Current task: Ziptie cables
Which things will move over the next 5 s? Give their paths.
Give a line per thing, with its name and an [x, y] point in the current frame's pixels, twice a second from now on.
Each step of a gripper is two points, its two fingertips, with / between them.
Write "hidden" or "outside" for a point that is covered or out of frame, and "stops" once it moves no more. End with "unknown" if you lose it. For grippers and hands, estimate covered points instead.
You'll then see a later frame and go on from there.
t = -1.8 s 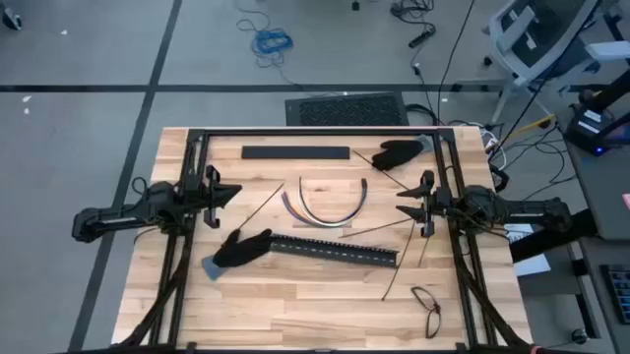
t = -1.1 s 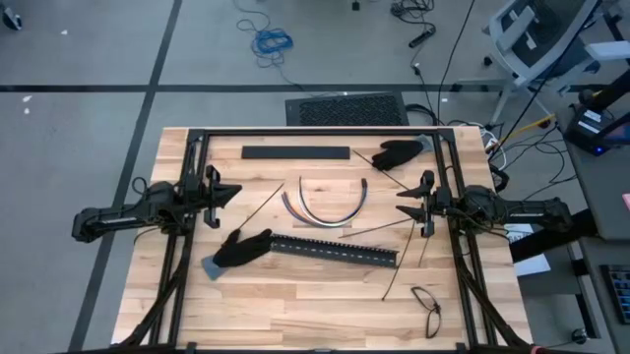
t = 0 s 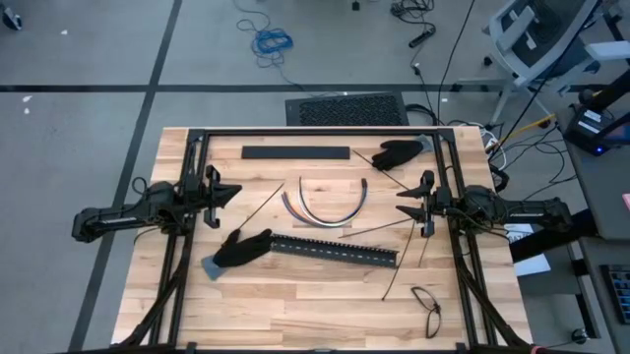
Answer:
robot's left gripper: [244, 190]/[244, 190] [244, 190]/[244, 190] [244, 190]/[244, 190] [244, 190]/[244, 190] [245, 196]/[245, 196] [247, 204]/[247, 204] [247, 197]/[247, 197] stops

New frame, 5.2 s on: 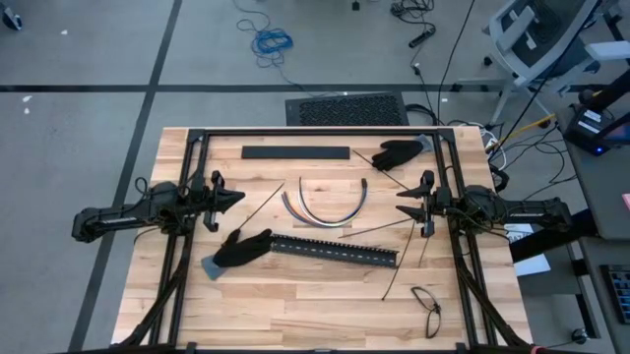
robot's left gripper: [247, 197]/[247, 197] [246, 191]/[246, 191] [247, 193]/[247, 193] [228, 156]/[228, 156] [279, 160]/[279, 160] [267, 127]/[267, 127] [262, 130]/[262, 130] [250, 147]/[250, 147] [234, 152]/[234, 152] [261, 198]/[261, 198] [261, 205]/[261, 205]
robot's right gripper: [395, 205]/[395, 194] [395, 205]/[395, 194] [395, 205]/[395, 194] [395, 205]/[395, 194] [395, 205]/[396, 194] [439, 181]/[433, 171] [417, 171]/[416, 162] [398, 234]/[400, 220] [391, 253]/[398, 237] [389, 252]/[395, 235] [388, 255]/[394, 242]

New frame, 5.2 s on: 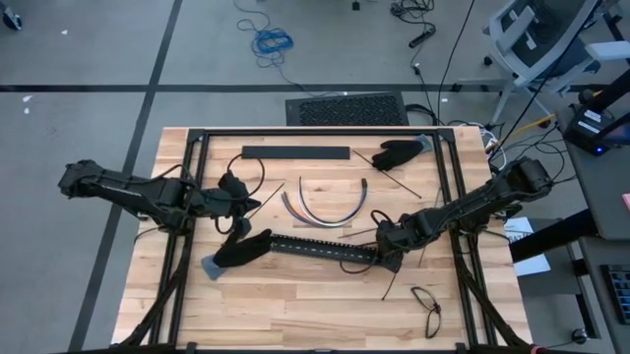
black slotted cable duct: [333, 251] [333, 251] [332, 228] [325, 224] [308, 184] [299, 169] stops
robot's left gripper: [261, 205]/[261, 205] [261, 205]/[261, 205] [265, 203]/[265, 203] [252, 169]/[252, 169] [248, 167]/[248, 167] [248, 172]/[248, 172] [249, 175]/[249, 175] [249, 182]/[249, 182] [252, 184]/[252, 184] stops
robot's right gripper: [386, 253]/[391, 244] [383, 252]/[385, 248] [380, 253]/[380, 252] [375, 246]/[375, 246] [358, 192]/[358, 192] [343, 165]/[343, 165] [350, 175]/[351, 162] [373, 198]/[372, 186] [369, 205]/[367, 194] [369, 207]/[366, 197] [370, 209]/[370, 209]

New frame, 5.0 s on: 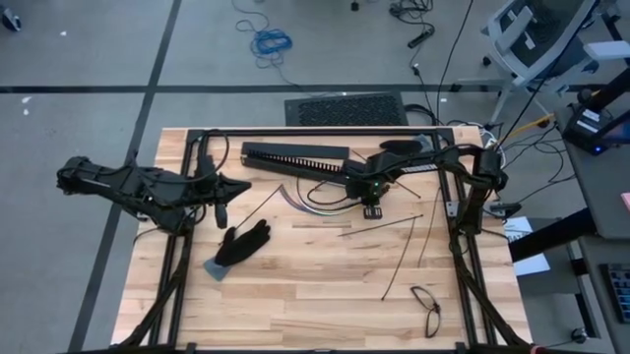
multicolored cable bundle: [324, 203] [342, 207] [341, 223] [303, 228] [302, 228] [283, 226] [272, 224] [297, 221] [331, 218] [329, 217] [326, 216]
robot's left gripper: [255, 186]/[255, 186] [255, 184]/[255, 184] [251, 173]/[251, 173] [246, 169]/[246, 169] stops
robot's right gripper: [369, 209]/[369, 209] [379, 217]/[379, 217] [356, 246]/[356, 246] [315, 244]/[315, 244] [368, 231]/[368, 230] [296, 222]/[296, 221] [299, 231]/[299, 230] [334, 216]/[334, 215] [370, 219]/[370, 218] [368, 223]/[368, 212] [375, 190]/[375, 179]

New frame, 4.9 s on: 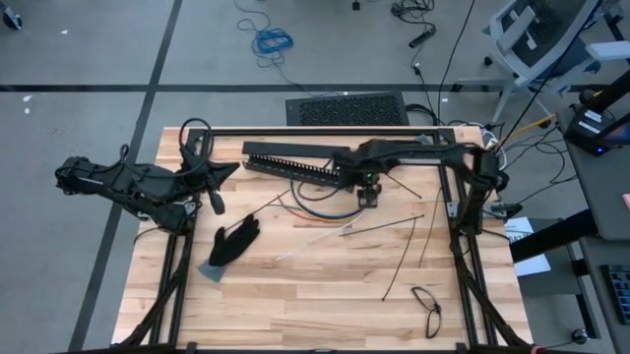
robot's left gripper: [243, 166]/[243, 166] [259, 169]/[259, 169] [289, 182]/[290, 185] [319, 202]/[320, 205] [315, 199]/[316, 202] [302, 200]/[302, 203] [291, 181]/[292, 184] [288, 172]/[289, 175] [285, 175]/[285, 178] [282, 169]/[283, 172] [279, 163]/[279, 166]
robot's right gripper: [365, 192]/[365, 179] [406, 208]/[409, 201] [424, 223]/[426, 214] [413, 223]/[415, 218] [411, 215]/[416, 212] [407, 213]/[413, 214] [413, 211]/[420, 215] [403, 210]/[417, 219] [414, 208]/[424, 215] [416, 210]/[426, 217] [414, 215]/[423, 221]

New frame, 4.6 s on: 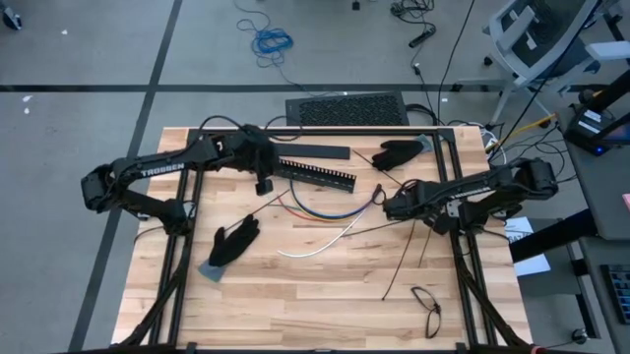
black zip tie: [382, 227] [383, 228] [384, 229] [385, 229] [385, 229] [385, 229] [385, 229] [391, 242] [398, 259] [397, 259] [395, 248]
robot's left gripper: [281, 167]/[281, 170] [279, 163]/[279, 166] [278, 162]/[279, 165] [278, 161]/[278, 164] [278, 161]/[278, 164] [278, 161]/[278, 163] [278, 159]/[278, 162] [277, 158]/[277, 161] [277, 158]/[277, 161] [276, 148]/[276, 150] [273, 129]/[274, 132]
robot's right gripper: [416, 208]/[425, 215] [411, 212]/[419, 219] [412, 214]/[421, 220] [414, 216]/[422, 222] [418, 217]/[427, 223] [416, 218]/[425, 224] [413, 219]/[421, 224] [416, 220]/[418, 222] [418, 221]/[418, 221] [416, 219]/[416, 219] [414, 204]/[414, 204]

